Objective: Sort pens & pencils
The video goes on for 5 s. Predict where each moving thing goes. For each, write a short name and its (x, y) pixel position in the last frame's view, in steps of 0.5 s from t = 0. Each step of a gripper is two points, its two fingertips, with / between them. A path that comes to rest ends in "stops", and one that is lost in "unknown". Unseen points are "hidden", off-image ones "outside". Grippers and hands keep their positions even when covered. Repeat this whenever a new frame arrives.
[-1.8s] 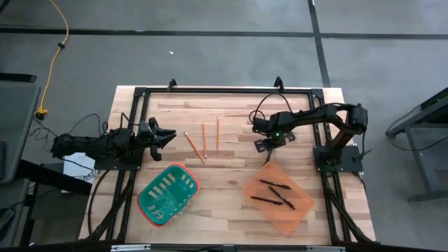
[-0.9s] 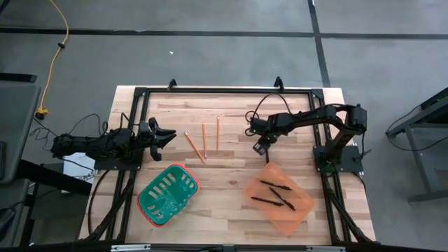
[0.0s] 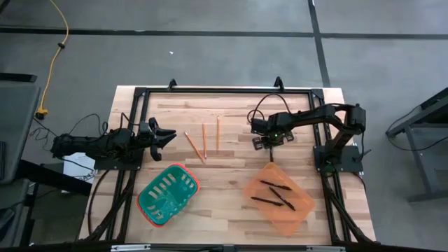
black pen: (271, 149) (270, 149) (265, 145) (258, 139) (258, 148) (263, 168) (271, 186) (274, 193) (277, 197) (283, 198) (289, 199)
robot's right gripper: (266, 147)/(270, 146) (268, 147)/(268, 147) (258, 138)/(258, 138) (248, 130)/(248, 130) (250, 143)/(250, 143) (254, 162)/(254, 162) (266, 181)/(266, 181) (268, 194)/(268, 194) (272, 190)/(272, 190) (277, 191)/(277, 191) (280, 195)/(280, 195)

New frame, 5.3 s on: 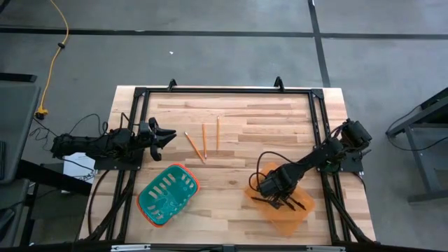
black pen: (293, 200) (288, 198) (285, 196) stops
robot's right gripper: (285, 196)/(285, 196) (279, 194)/(279, 194) (277, 193)/(280, 190) (266, 181)/(268, 177) (245, 166)/(246, 162) (249, 158)/(249, 153) (270, 151)/(269, 147) (280, 149)/(279, 145) (284, 147)/(283, 143) stops

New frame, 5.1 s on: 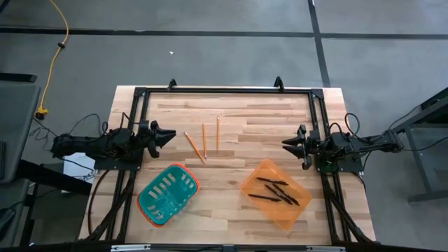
robot's left gripper: (176, 132)/(176, 134) (166, 119)/(166, 120) (176, 122)/(176, 124) (195, 128)/(196, 131) (201, 130)/(202, 133) (191, 141)/(192, 144) (196, 142)/(195, 144) (199, 145)/(198, 148) (198, 146)/(197, 149) stops

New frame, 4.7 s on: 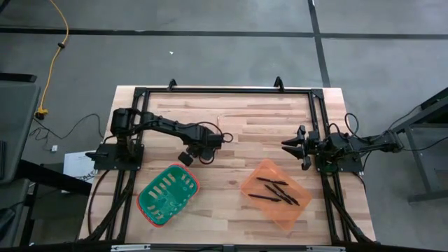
orange pencil: (195, 148) (195, 148) (195, 147) (197, 145) (193, 154) (186, 173) hidden hidden hidden hidden hidden
robot's left gripper: (199, 148)/(197, 151) (199, 150)/(198, 152) (198, 151)/(198, 151) (204, 147)/(204, 147) (206, 152)/(206, 152) (195, 172)/(195, 172) (188, 177)/(188, 177) (173, 191)/(174, 191) (170, 190)/(170, 190) stops

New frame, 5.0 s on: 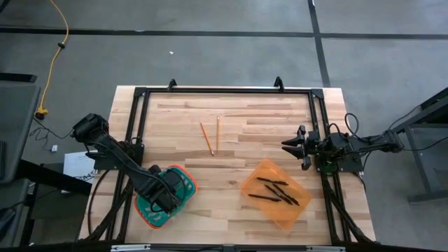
robot's left gripper: (170, 188)/(172, 190) (177, 173)/(179, 176) (191, 161)/(192, 163) (215, 156)/(216, 158) (216, 147)/(217, 149) (222, 138)/(222, 140) (221, 135)/(219, 136) (220, 139)/(218, 140) (220, 139)/(218, 139) (218, 143)/(216, 143) (216, 144)/(216, 144)

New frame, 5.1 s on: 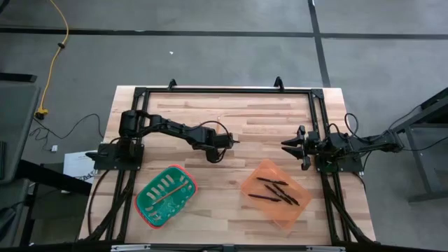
robot's left gripper: (217, 144)/(216, 144) (221, 144)/(221, 145) (225, 141)/(225, 141) (220, 137)/(220, 137) (208, 151)/(208, 151) (202, 170)/(202, 170) (193, 184)/(193, 184) (173, 185)/(173, 185) (172, 188)/(172, 188) stops

